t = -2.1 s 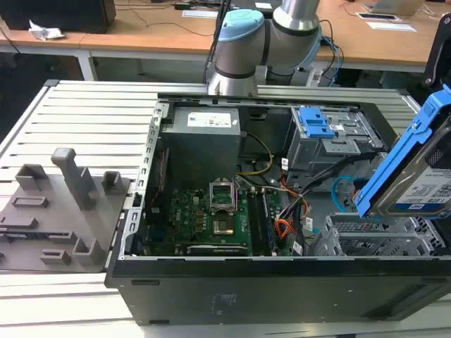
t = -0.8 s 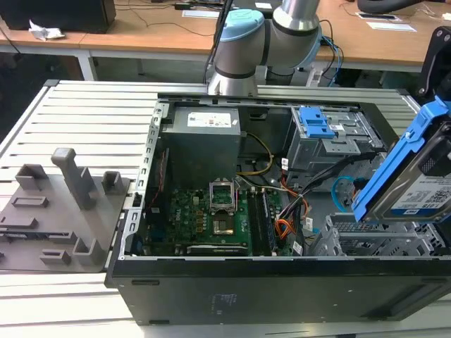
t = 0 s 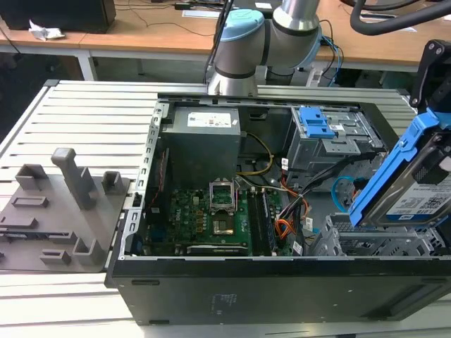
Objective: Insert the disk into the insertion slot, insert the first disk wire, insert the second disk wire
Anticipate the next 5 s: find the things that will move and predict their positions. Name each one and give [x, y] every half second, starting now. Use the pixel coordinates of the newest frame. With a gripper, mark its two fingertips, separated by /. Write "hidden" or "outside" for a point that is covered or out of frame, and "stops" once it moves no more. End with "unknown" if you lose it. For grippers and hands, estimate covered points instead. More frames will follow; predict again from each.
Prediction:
hard disk in blue caddy: [426, 177] [423, 179] [420, 182] [418, 185] [415, 185] [412, 185] [410, 185] [407, 185] [404, 186] [400, 189] [397, 193]
gripper: [411, 156]/[425, 175] [409, 158]/[423, 178] [405, 164]/[418, 183] [402, 167]/[416, 186] [400, 170]/[413, 189] [397, 173]/[410, 192] [393, 167]/[405, 185] [388, 164]/[399, 181] [386, 167]/[397, 185] [382, 172]/[393, 190] [378, 178]/[388, 196]

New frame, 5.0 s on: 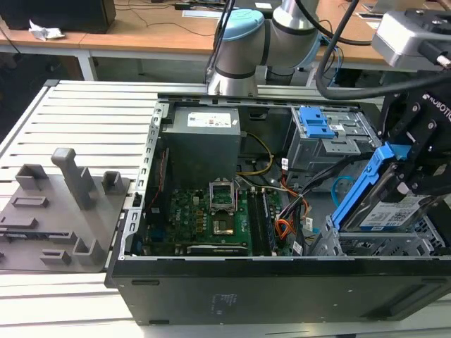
hard disk in blue caddy: [397, 193] [393, 197] [390, 201] [386, 206] [369, 229] [362, 238] stops
gripper: [378, 178]/[388, 196] [374, 184]/[384, 202] [372, 188]/[381, 205] [372, 188]/[381, 205] [370, 186]/[382, 208] [371, 188]/[381, 206] [375, 197]/[376, 197] [375, 197]/[376, 198] [375, 198]/[375, 198] [374, 199]/[374, 199] [373, 201]/[373, 201]

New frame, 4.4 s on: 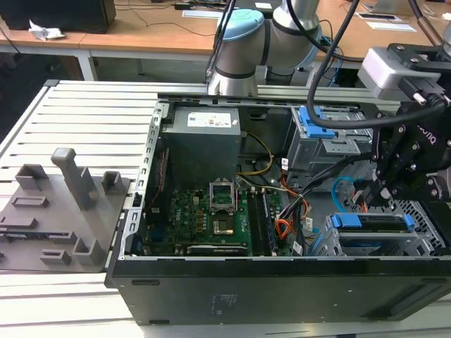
gripper: [374, 199]/[374, 199] [373, 200]/[373, 201] [372, 202]/[372, 202] [371, 203]/[371, 203] [370, 205]/[370, 205] [369, 206]/[369, 206] [368, 207]/[368, 207] [367, 208]/[367, 209] stops

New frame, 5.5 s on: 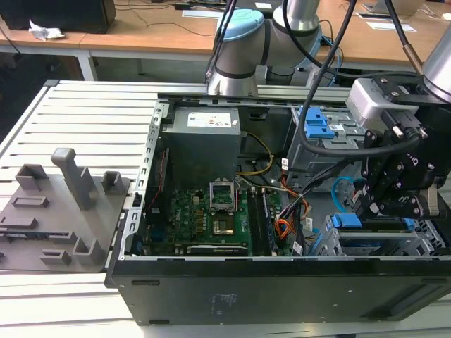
gripper: [365, 211]/[366, 211] [365, 211]/[366, 211] [365, 211]/[365, 211] [376, 210]/[376, 211] [384, 201]/[384, 202] [391, 192]/[391, 193] [395, 186]/[396, 186] [395, 184]/[397, 188] [392, 179]/[400, 193] [395, 177]/[403, 190] [396, 172]/[404, 185]

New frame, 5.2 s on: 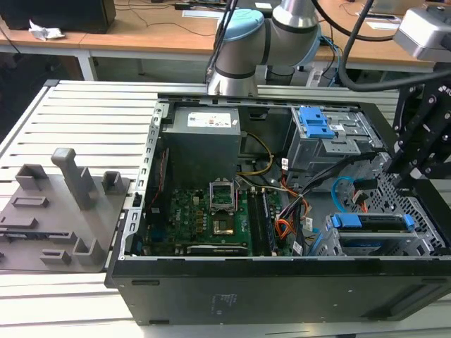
gripper: [393, 168]/[401, 181] [388, 161]/[396, 172] [385, 155]/[392, 167] [384, 155]/[391, 166] [382, 158]/[389, 170] [379, 162]/[386, 173] [378, 165]/[384, 176] [376, 168]/[382, 179] [374, 170]/[381, 181] stops

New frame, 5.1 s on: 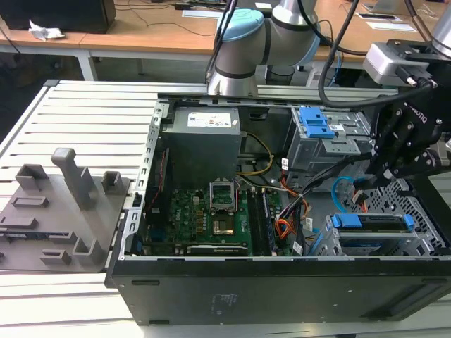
orange disk power wire with black connector: [361, 200] [361, 200] [361, 200] [360, 199] [360, 199] [361, 199] [362, 199] [363, 199] [365, 201] [367, 203] [369, 204]
gripper: [372, 170]/[378, 181] [368, 173]/[374, 183] [367, 175]/[373, 185] [369, 178]/[371, 182] [369, 178]/[371, 182] [373, 178]/[374, 182] [374, 180]/[376, 183] [378, 187]/[380, 191] [380, 191]/[382, 194] [382, 195]/[384, 199] [385, 202]/[387, 205]

